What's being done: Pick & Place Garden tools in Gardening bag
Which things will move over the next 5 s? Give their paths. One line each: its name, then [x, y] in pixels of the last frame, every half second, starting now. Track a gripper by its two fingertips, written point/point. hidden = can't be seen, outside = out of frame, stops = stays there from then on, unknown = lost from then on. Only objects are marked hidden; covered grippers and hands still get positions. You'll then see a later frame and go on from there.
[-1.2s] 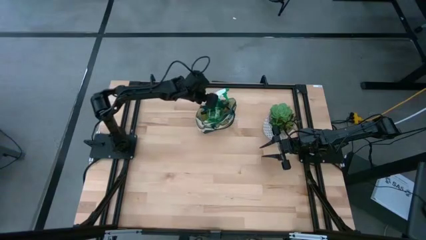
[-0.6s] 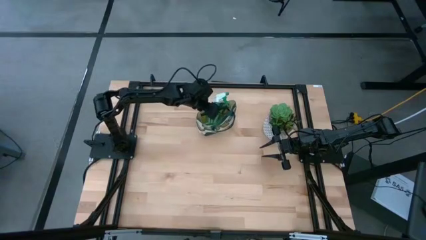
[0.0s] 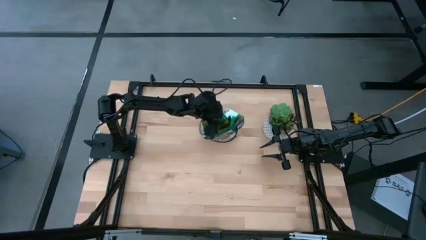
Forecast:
robot's left gripper: [220, 115]/[220, 123] [216, 114]/[217, 122] [202, 119]/[203, 128] [186, 127]/[186, 136] [179, 132]/[179, 140] [176, 129]/[178, 137] stops

